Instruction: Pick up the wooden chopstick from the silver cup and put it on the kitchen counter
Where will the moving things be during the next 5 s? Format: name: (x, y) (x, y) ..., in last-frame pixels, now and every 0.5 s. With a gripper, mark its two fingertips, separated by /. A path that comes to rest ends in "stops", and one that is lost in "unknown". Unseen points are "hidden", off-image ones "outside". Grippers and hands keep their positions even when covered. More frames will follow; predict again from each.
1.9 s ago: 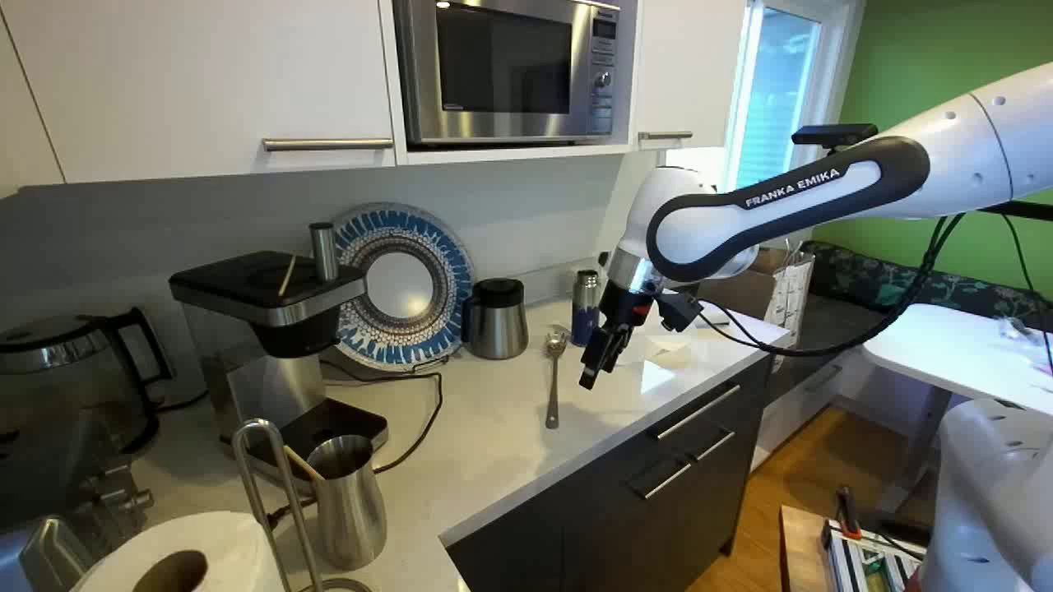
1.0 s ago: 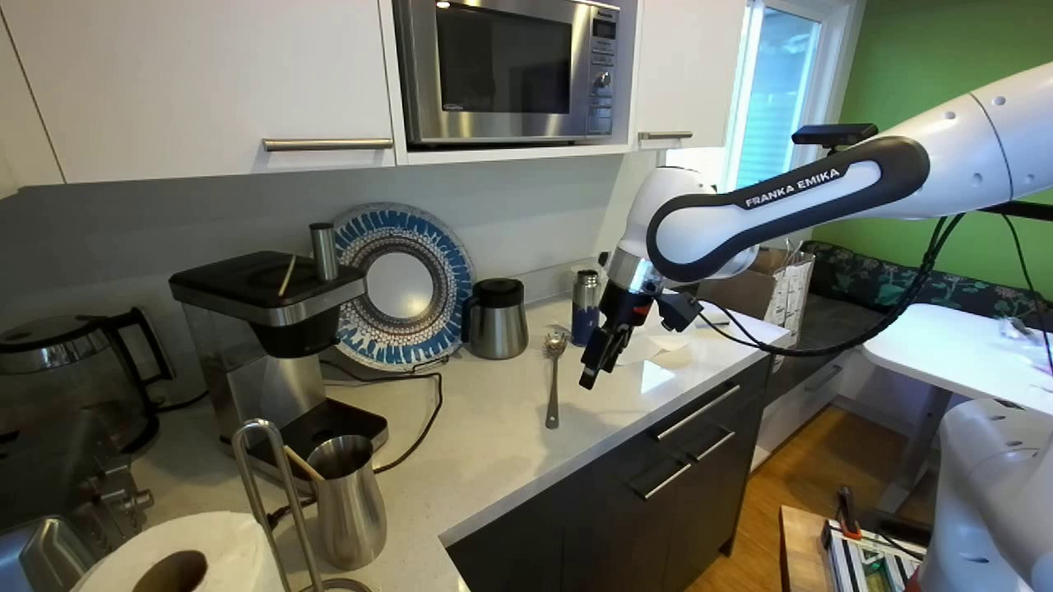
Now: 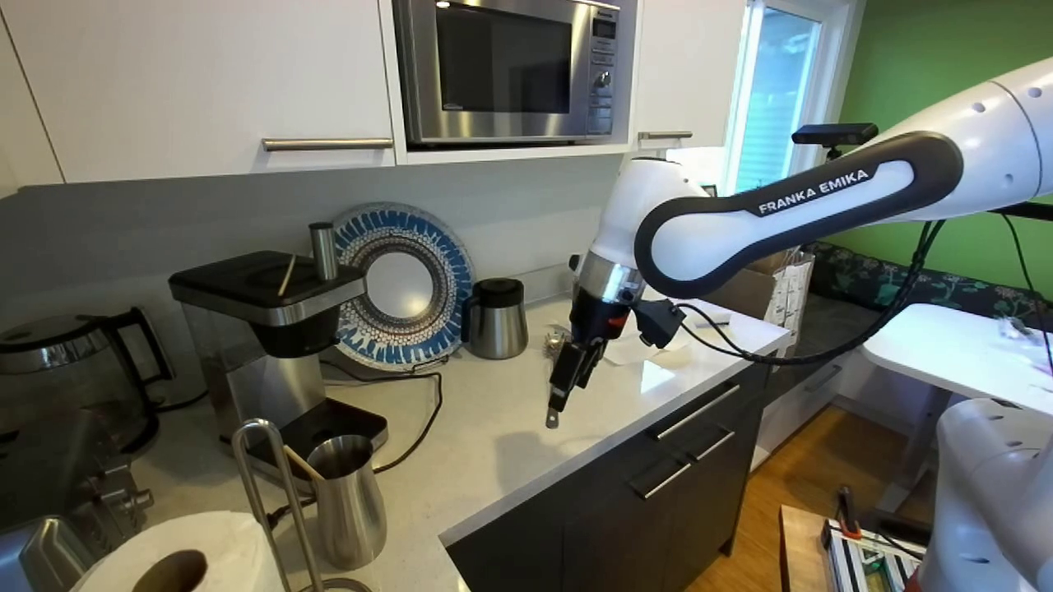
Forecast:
wooden chopstick: (327, 485) (327, 485) (327, 485) (327, 485) (327, 485) (327, 485) (327, 485) (327, 485) (327, 485) (327, 485) (326, 460)
gripper: (579, 386)/(559, 408) (519, 406)/(480, 429) (456, 388)/(411, 417) (434, 383)/(391, 416) (406, 393)/(375, 434) (357, 413)/(339, 459) (325, 424)/(316, 467) (307, 446)/(305, 469) (299, 449)/(298, 470) (294, 458)/(293, 463) (286, 412)/(285, 416)

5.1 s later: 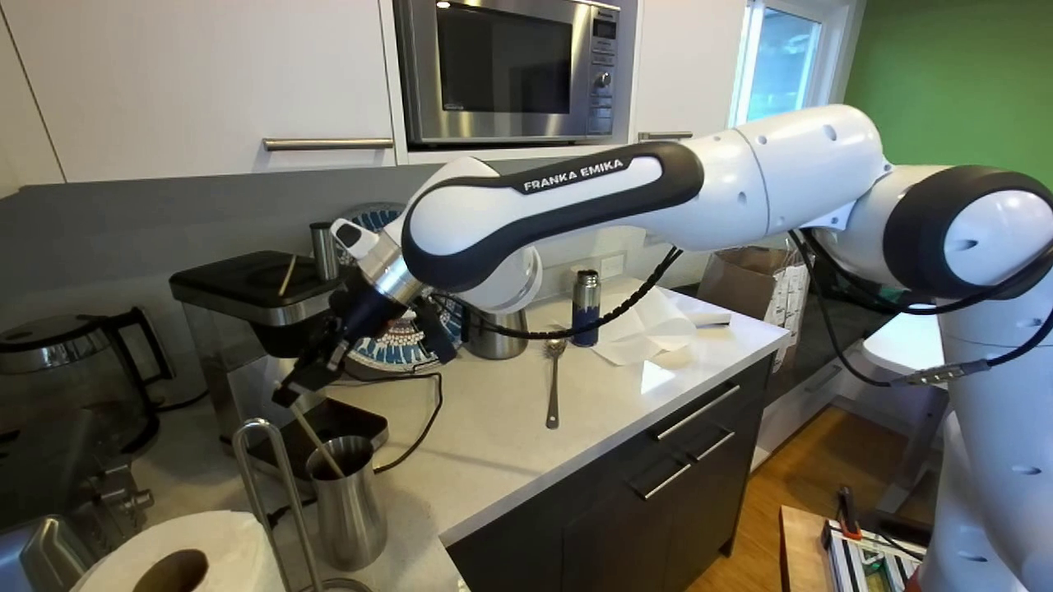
wooden chopstick: (326, 455) (301, 392) (317, 364) (370, 336) (439, 331) (460, 327) (482, 323) (490, 332) (495, 344) (495, 359) (494, 370)
gripper: (283, 401)/(283, 404) (270, 327)/(268, 330) (281, 290)/(280, 293) (341, 294)/(340, 298) (416, 306)/(415, 310) (424, 324)/(423, 327) (438, 303)/(437, 306) (468, 297)/(468, 301) (476, 319)/(477, 323) (478, 336)/(479, 339) (488, 344)/(489, 347)

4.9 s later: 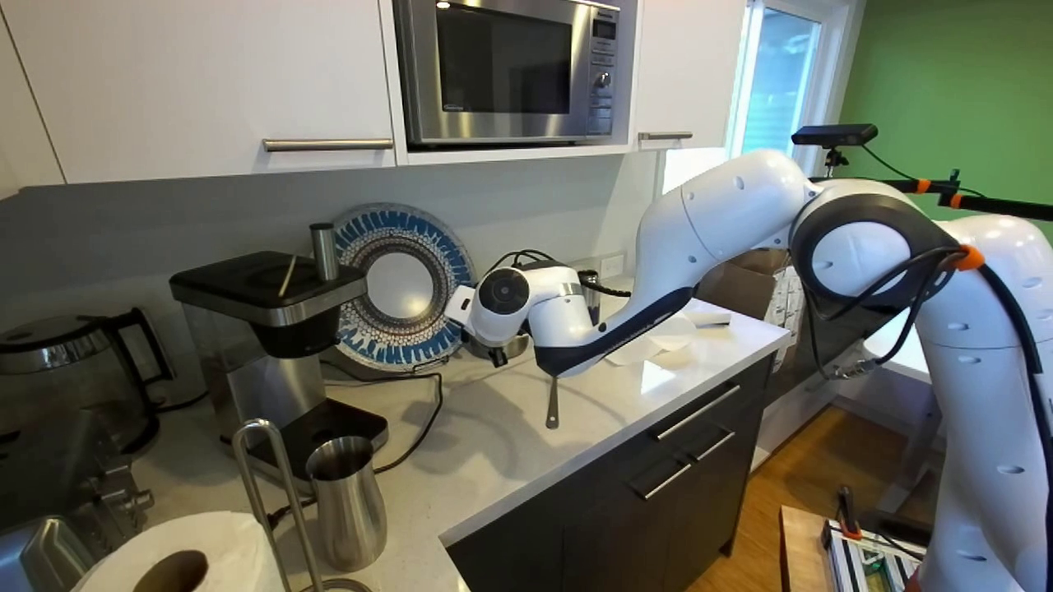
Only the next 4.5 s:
gripper: (486, 343)/(487, 346) (497, 345)/(498, 348) (503, 348)/(504, 351) (509, 351)/(510, 353) (511, 346)/(512, 348) (512, 342)/(513, 347) (506, 331)/(512, 355) (510, 328)/(515, 362) (515, 309)/(509, 339) (523, 305)/(509, 325)

